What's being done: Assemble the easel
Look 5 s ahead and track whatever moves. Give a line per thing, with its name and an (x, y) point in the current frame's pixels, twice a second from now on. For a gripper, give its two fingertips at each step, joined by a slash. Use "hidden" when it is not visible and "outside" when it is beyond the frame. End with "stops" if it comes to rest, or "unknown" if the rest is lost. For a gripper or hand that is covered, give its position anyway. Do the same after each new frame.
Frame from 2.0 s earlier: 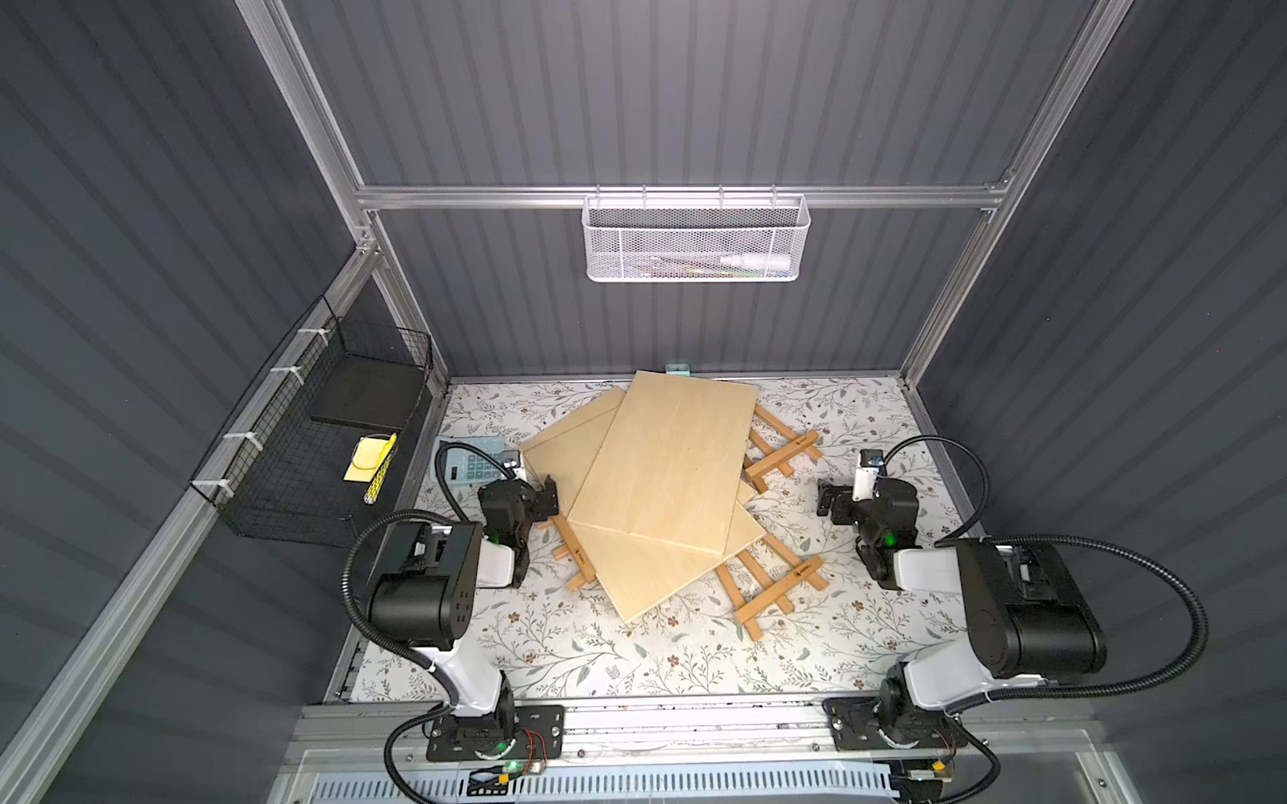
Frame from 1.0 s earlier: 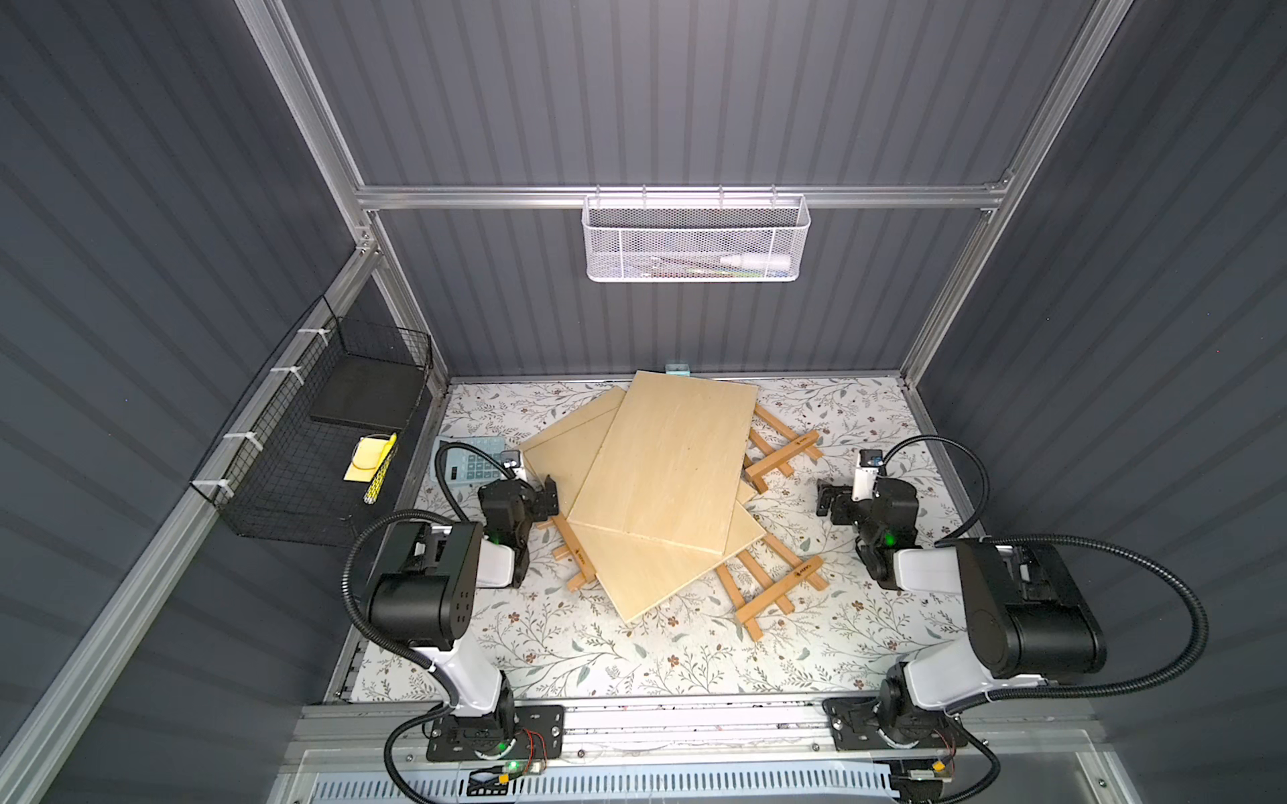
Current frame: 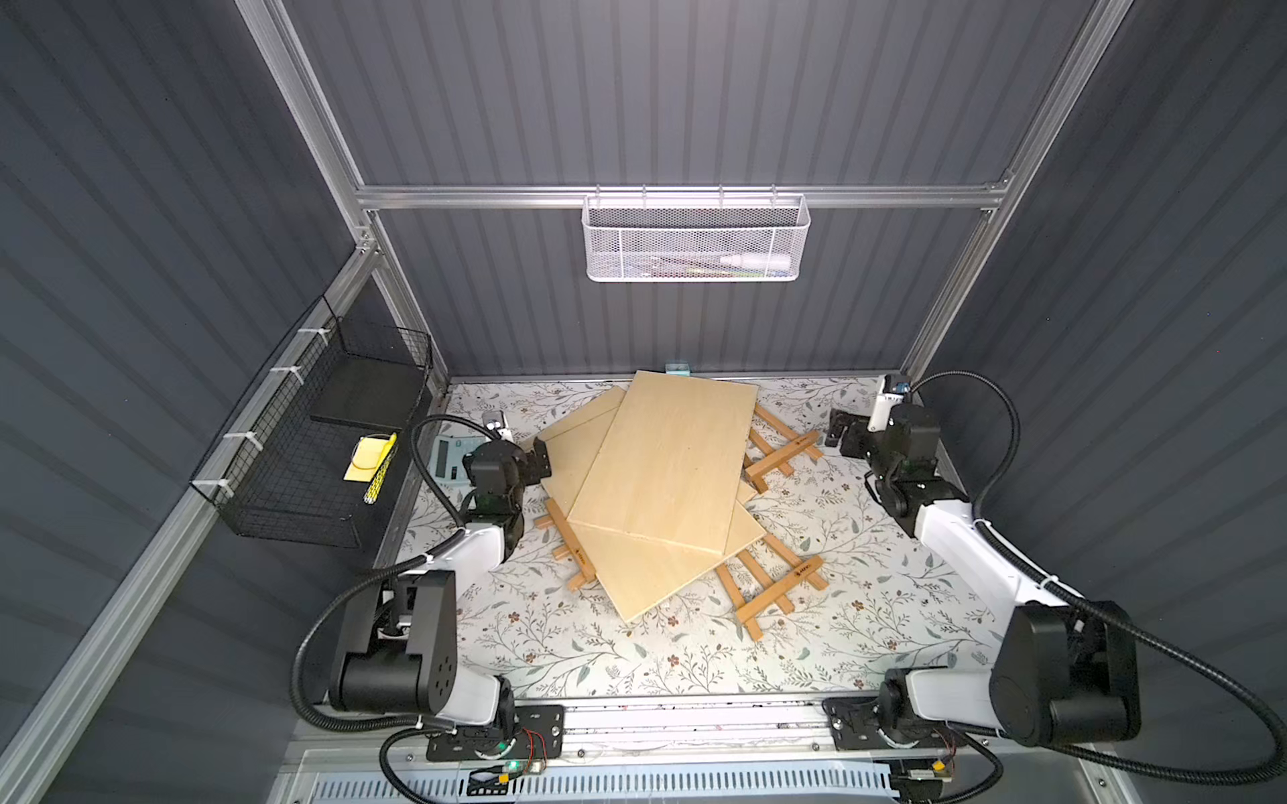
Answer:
light plywood board: (672, 456) (672, 456) (672, 456) (672, 456) (674, 456) (674, 444) (676, 444) (703, 464) (723, 482) (735, 488) (739, 488)
robot's left gripper: (487, 450)/(536, 442) (565, 446)/(608, 440) (573, 459)/(614, 453) (595, 452)/(633, 446) (605, 452)/(640, 447) (610, 453)/(645, 449) (610, 455)/(645, 450) (633, 462)/(664, 457) (658, 456)/(688, 453) (676, 440)/(708, 438) (686, 428)/(718, 429)
robot's right gripper: (832, 412)/(882, 418) (761, 457)/(805, 469) (724, 452)/(763, 464) (701, 448)/(735, 461) (703, 444)/(734, 459) (710, 420)/(730, 430) (724, 434)/(730, 439) (760, 466)/(764, 471) (785, 488)/(789, 494) (797, 495)/(801, 501) (805, 494)/(809, 501)

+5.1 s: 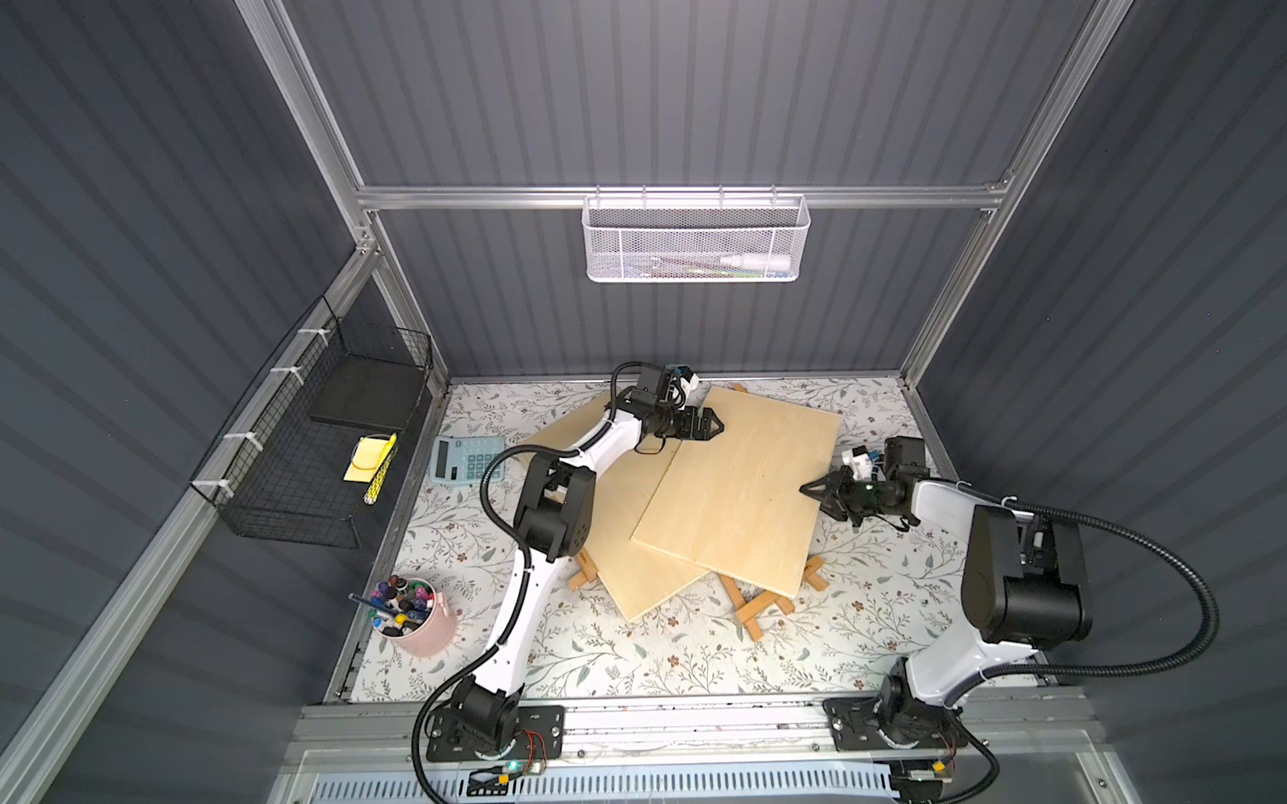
light plywood board: (740, 488) (744, 489) (750, 490) (748, 490) (764, 490) stops
robot's left gripper: (688, 428)/(719, 429) (695, 435)/(718, 440) (697, 443)/(715, 446) (697, 445)/(717, 447) (717, 459)/(739, 461) (720, 476)/(737, 477) (731, 500)/(741, 496) (734, 484)/(740, 482) (718, 474)/(734, 468) (728, 469)/(730, 468) (741, 462)/(744, 461)
robot's right gripper: (805, 494)/(810, 501) (808, 494)/(813, 501) (812, 494)/(817, 501) (812, 493)/(818, 500) (819, 495)/(836, 512) (823, 492)/(839, 509) (825, 490)/(839, 506) (818, 497)/(833, 511) (816, 502)/(830, 516) (817, 502)/(832, 517) (838, 478)/(859, 494)

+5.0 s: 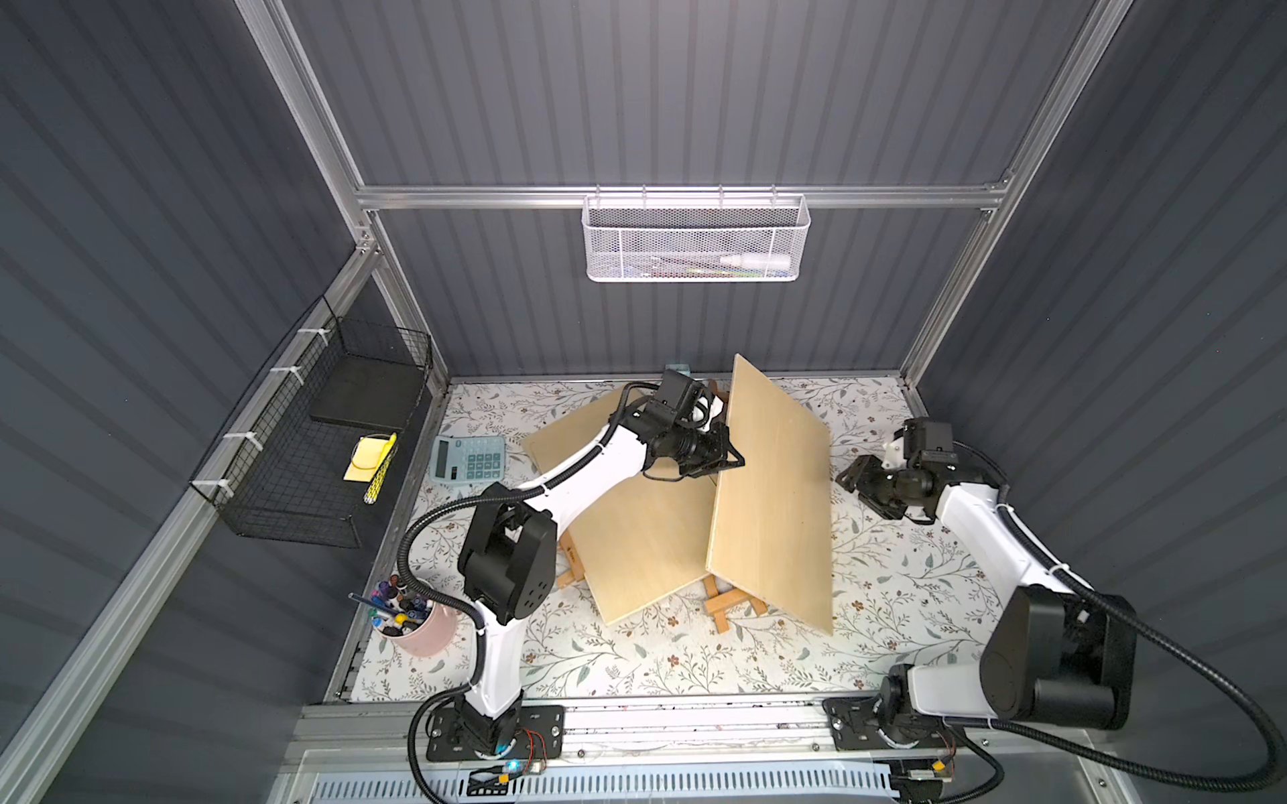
light plywood board: (774, 492) (778, 458) (694, 456) (643, 457) (626, 458) (636, 462) (648, 464) (654, 465) (660, 467) stops
small wooden easel frame: (744, 438) (744, 438) (744, 438) (744, 438) (744, 438) (756, 428) (790, 436) (816, 436) (810, 357) (757, 332) (704, 307)
robot's left gripper: (741, 462)/(744, 461) (746, 428)/(749, 428) (671, 434)/(675, 434) (615, 420)/(620, 420) (613, 421)/(617, 421) (625, 421)/(629, 421) (638, 423)/(642, 423) (641, 422)/(645, 422) (652, 423)/(656, 423) stops
robot's right gripper: (838, 478)/(859, 494) (870, 477)/(897, 495) (829, 455)/(856, 467) (741, 426)/(766, 430) (700, 423)/(722, 426) (713, 435)/(720, 435) (759, 418)/(767, 417) (786, 475)/(794, 474) (771, 332)/(778, 333) (644, 278)/(648, 276) (662, 324)/(667, 321)

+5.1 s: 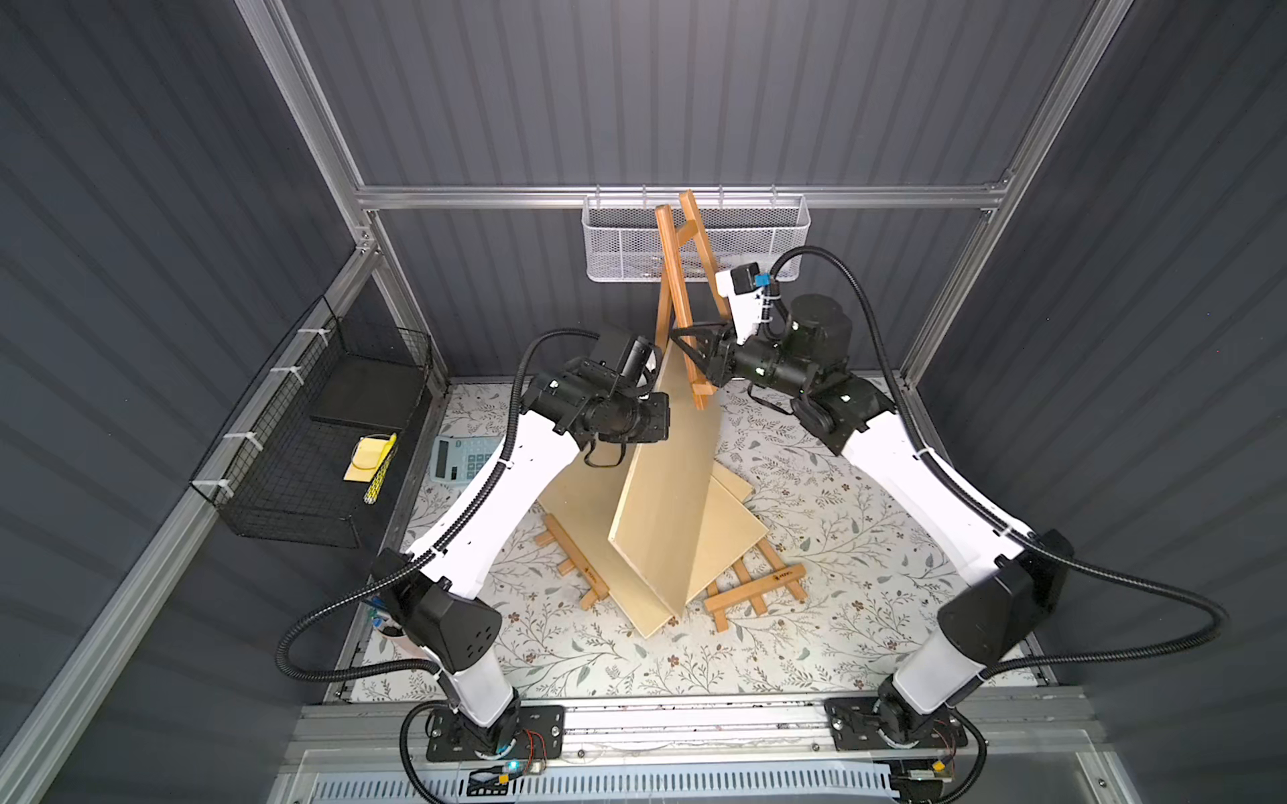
small wooden easel frame: (694, 301) (736, 341) (791, 318) (847, 368) (884, 415) (884, 429) (872, 443) (865, 450) (865, 450) (852, 442) (833, 431)
robot's right gripper: (673, 333)/(678, 329) (719, 384)/(725, 379) (761, 372)/(768, 366) (829, 375)/(838, 374) (836, 417)/(844, 419) (827, 420)/(846, 434) (836, 432)/(861, 453) (908, 511)/(927, 541) (879, 504)/(896, 534) (825, 479)/(846, 504) (853, 453)/(875, 479)

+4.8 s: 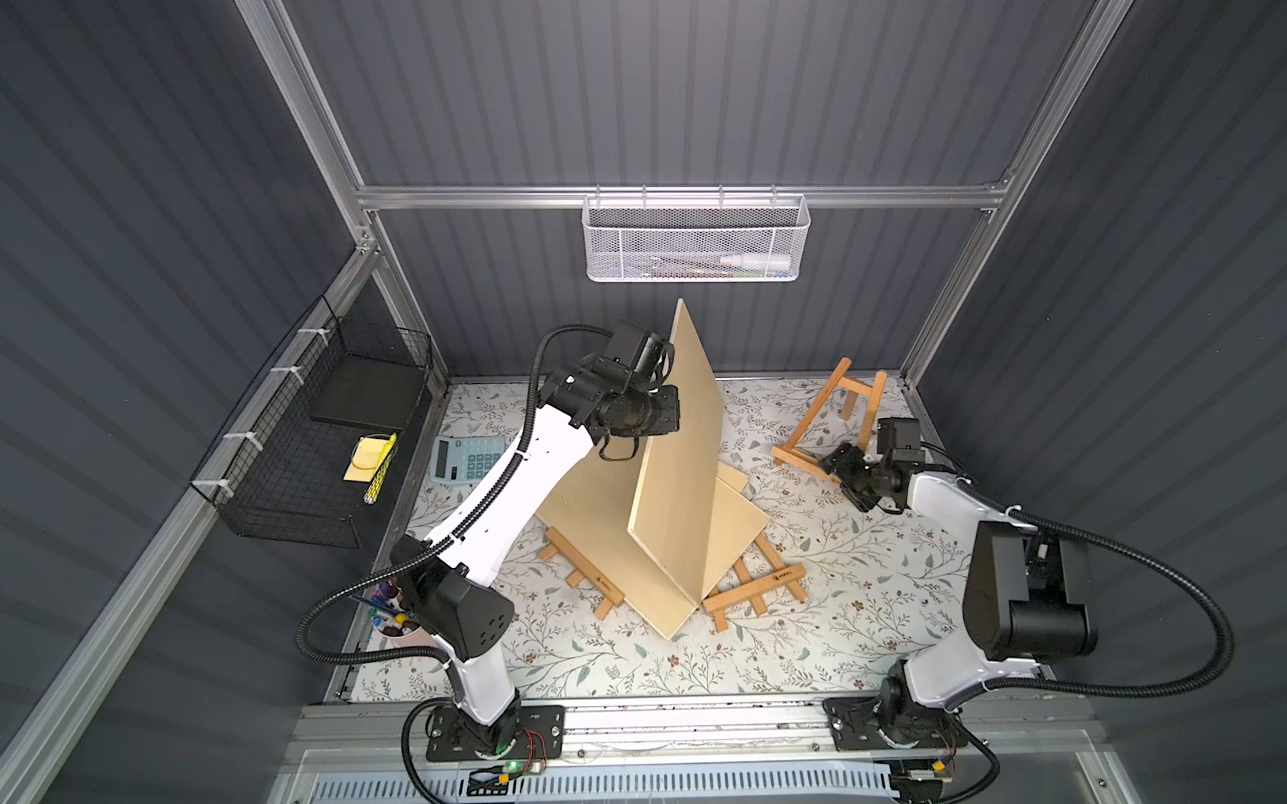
light plywood board: (680, 454) (680, 454) (680, 454) (680, 454) (688, 447) (691, 444) (699, 444) (706, 442) (718, 433) (729, 424) (733, 413)
robot's left gripper: (663, 415)/(667, 414) (664, 415)/(667, 414) (664, 415)/(667, 414) (664, 414)/(668, 414) (662, 405)/(665, 404) (666, 404)/(670, 402) (675, 407)/(678, 405) (673, 412)/(676, 410) (669, 410)/(696, 386) (642, 384)/(681, 350) (628, 426)/(667, 399)
robot's right gripper: (821, 462)/(843, 486) (871, 472)/(893, 501) (843, 483)/(866, 509) (815, 453)/(841, 477) (691, 485)/(720, 462) (673, 530)/(701, 491) (698, 517)/(726, 481) (704, 513)/(716, 495) (734, 484)/(738, 479) (770, 447)/(773, 444) (772, 424)/(775, 421)

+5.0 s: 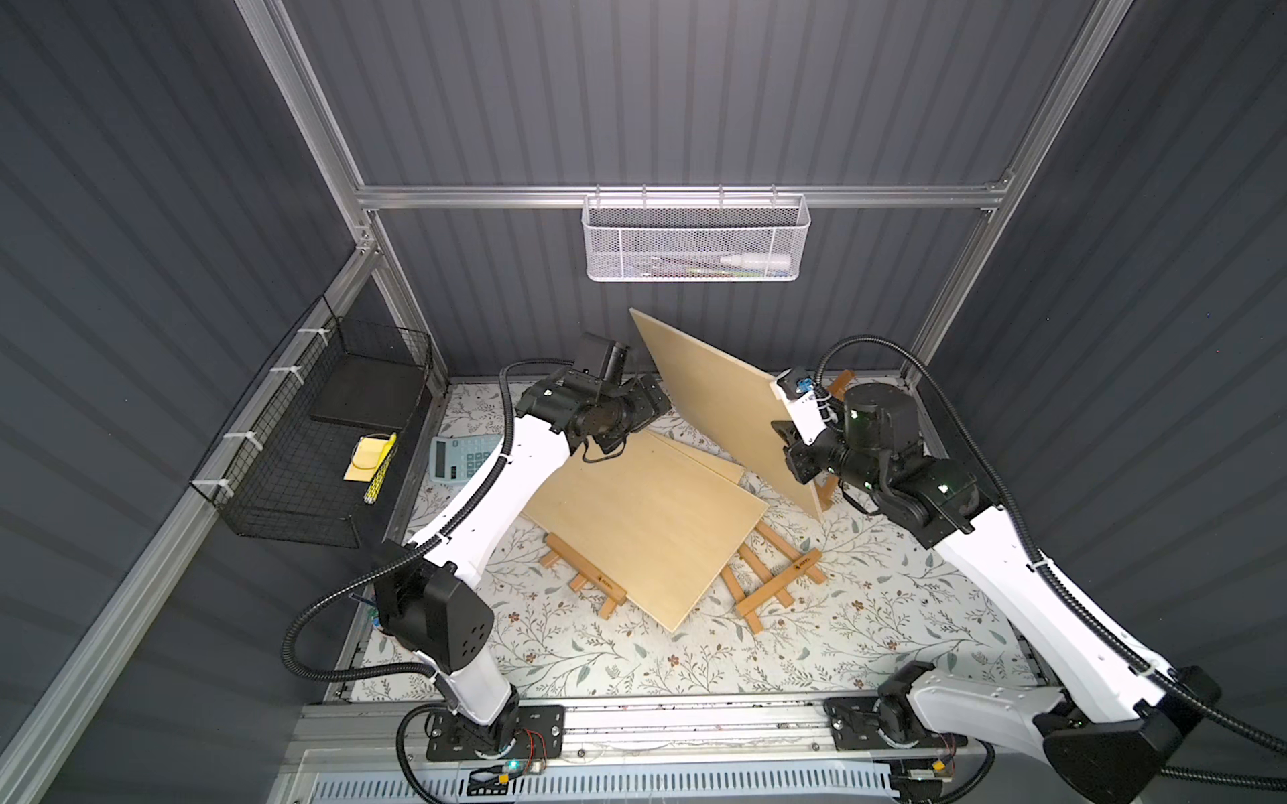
light plywood board: (732, 412) (747, 410) (763, 412) (774, 414) (770, 415) (772, 415) (781, 412) (793, 407) (803, 401) (815, 403) (828, 406)
robot's left gripper: (628, 429)/(667, 402) (640, 447)/(680, 422) (651, 457)/(691, 433) (676, 457)/(714, 435) (688, 449)/(725, 430) (695, 445)/(730, 425) (700, 443)/(736, 424) (705, 444)/(741, 425) (708, 445)/(743, 426) (708, 446)/(744, 429) (737, 453)/(777, 441)
robot's right gripper: (774, 423)/(777, 421) (795, 420)/(798, 418) (811, 422)/(814, 419) (819, 426)/(823, 423) (812, 415)/(815, 412) (807, 416)/(810, 412) (819, 418)/(821, 415) (828, 410)/(831, 407) (830, 401)/(833, 398) (864, 429)/(868, 427) (874, 448)/(878, 447)

